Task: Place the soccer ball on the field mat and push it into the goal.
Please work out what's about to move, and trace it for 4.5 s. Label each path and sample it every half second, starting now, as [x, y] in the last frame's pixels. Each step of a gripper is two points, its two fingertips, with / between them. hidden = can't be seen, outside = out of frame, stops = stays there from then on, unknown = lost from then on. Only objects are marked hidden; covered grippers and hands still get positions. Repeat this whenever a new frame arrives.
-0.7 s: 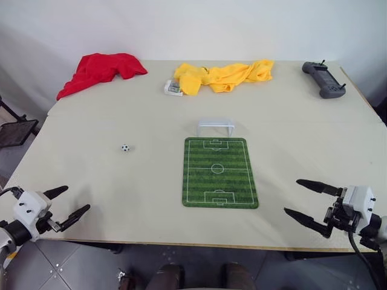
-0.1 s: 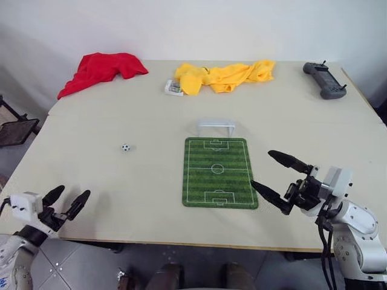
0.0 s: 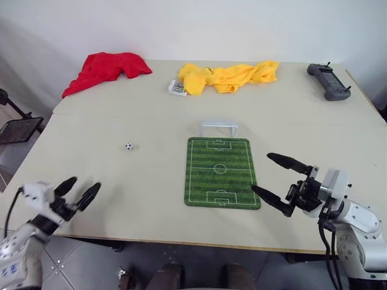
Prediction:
miniature soccer ball: [129, 146] [124, 148] [129, 149] [159, 160] [208, 190] [222, 196] [221, 200] [222, 200] [222, 199] [222, 192]
left gripper: [76, 178]/[100, 183] [103, 155]/[124, 161] [129, 142]/[144, 149] [164, 155]/[169, 162] [216, 186]/[218, 196] [230, 189]/[232, 204] [227, 185]/[230, 210] [214, 201]/[215, 220] [225, 215]/[226, 222] [231, 198]/[232, 202]
right gripper: [267, 155]/[251, 185] [269, 164]/[254, 193] [275, 170]/[260, 198] [289, 177]/[274, 206] [300, 199]/[290, 232] [299, 200]/[286, 233] [295, 199]/[282, 231] [292, 198]/[279, 229] [297, 204]/[285, 235] [299, 204]/[284, 235]

